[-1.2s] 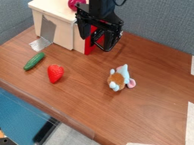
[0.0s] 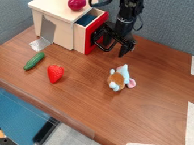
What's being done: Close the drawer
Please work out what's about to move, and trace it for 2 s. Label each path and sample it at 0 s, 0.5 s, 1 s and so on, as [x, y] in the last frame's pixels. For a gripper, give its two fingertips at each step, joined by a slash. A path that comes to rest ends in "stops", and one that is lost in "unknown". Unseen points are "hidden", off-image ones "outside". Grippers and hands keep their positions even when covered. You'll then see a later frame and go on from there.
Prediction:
wooden drawer with red front: [86, 30] [85, 29] [84, 28] [75, 25] [74, 25]
black robot gripper: [105, 46]/[120, 57] [106, 46]/[115, 54] [109, 45]/[113, 46] [100, 41]/[104, 43] [94, 40]/[102, 45]

